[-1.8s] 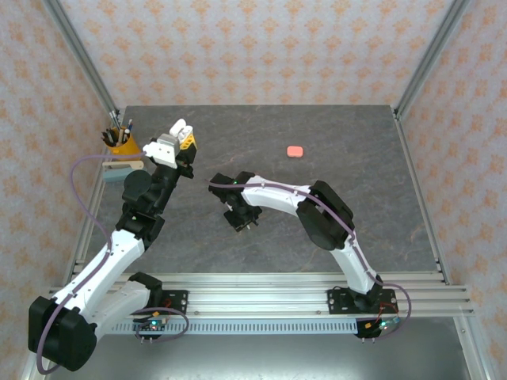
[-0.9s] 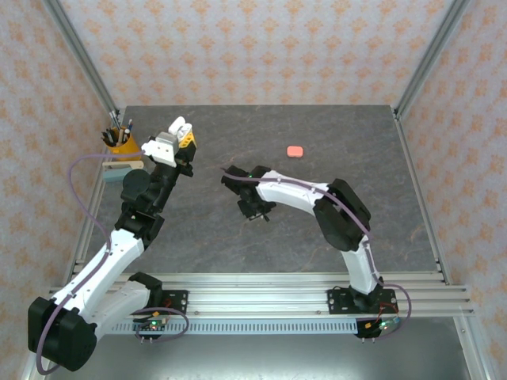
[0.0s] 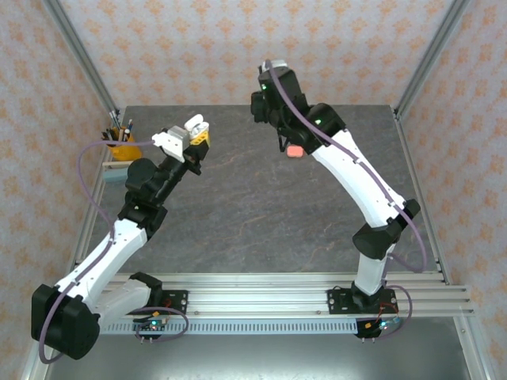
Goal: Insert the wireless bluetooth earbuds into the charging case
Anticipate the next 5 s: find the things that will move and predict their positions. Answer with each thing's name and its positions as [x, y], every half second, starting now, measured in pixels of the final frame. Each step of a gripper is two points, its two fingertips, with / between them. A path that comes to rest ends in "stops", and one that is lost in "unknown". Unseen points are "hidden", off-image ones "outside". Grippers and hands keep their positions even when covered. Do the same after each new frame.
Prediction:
white charging case: [196, 125] [224, 120] [227, 105] stops
robot's left gripper: [200, 129]/[206, 132] [226, 125]/[231, 128] [230, 109]/[235, 113] [233, 110]/[238, 114] stops
robot's right gripper: [259, 98]/[266, 97] [246, 78]/[254, 76] [240, 94]/[247, 92] [238, 89]/[245, 87] [236, 90]/[243, 88] [235, 94]/[242, 93] [233, 98]/[239, 96] [236, 103]/[241, 101] [234, 104]/[241, 101] [235, 106]/[245, 101] [234, 103]/[250, 96]

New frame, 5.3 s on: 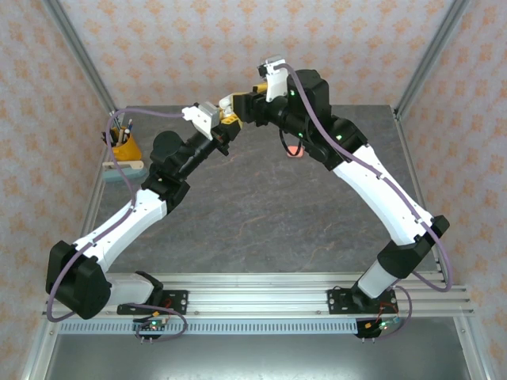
white charging case: [230, 105] [235, 107] [245, 113] [256, 118] [264, 123] [263, 123] [267, 125] [270, 126] [270, 125] [271, 147] [265, 165]
white earbud: hidden [241, 107] [251, 113] [261, 120] [269, 125] [269, 126] [272, 129] [275, 129] hidden hidden hidden
robot's left gripper: [234, 108]/[240, 112] [238, 110]/[243, 115] [254, 123]/[257, 128] [261, 127]/[264, 132] [264, 124]/[267, 129] [266, 127]/[269, 131] [267, 129]/[270, 133] [273, 130]/[275, 134] [271, 126]/[274, 130] [272, 151]/[275, 150] [267, 166]/[271, 165]
robot's right gripper: [235, 97]/[253, 90] [267, 78]/[285, 79] [274, 89]/[289, 92] [258, 103]/[270, 105] [273, 117]/[284, 119] [276, 105]/[287, 107] [266, 102]/[276, 104] [269, 118]/[278, 119] [292, 115]/[302, 119] [308, 141]/[317, 146] [309, 143]/[318, 148]

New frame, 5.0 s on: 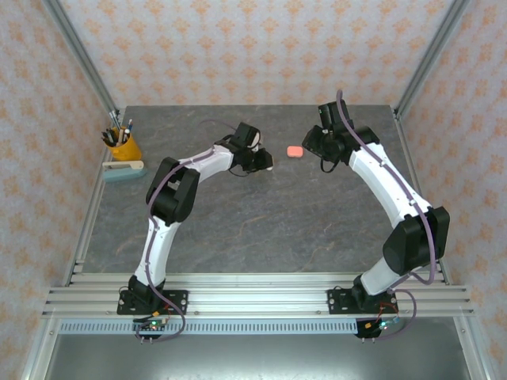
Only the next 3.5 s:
robot's left gripper: [267, 166]/[271, 164] [256, 170]/[270, 166] [205, 155]/[230, 147] [166, 161]/[195, 161] [154, 170]/[183, 169] [154, 178]/[182, 176] stops
robot's right gripper: [309, 143]/[318, 148] [309, 142]/[321, 148] [315, 136]/[342, 151] [347, 159]/[374, 170] [348, 178]/[375, 186] [345, 173]/[373, 180] [352, 175]/[378, 184] [350, 174]/[377, 183]

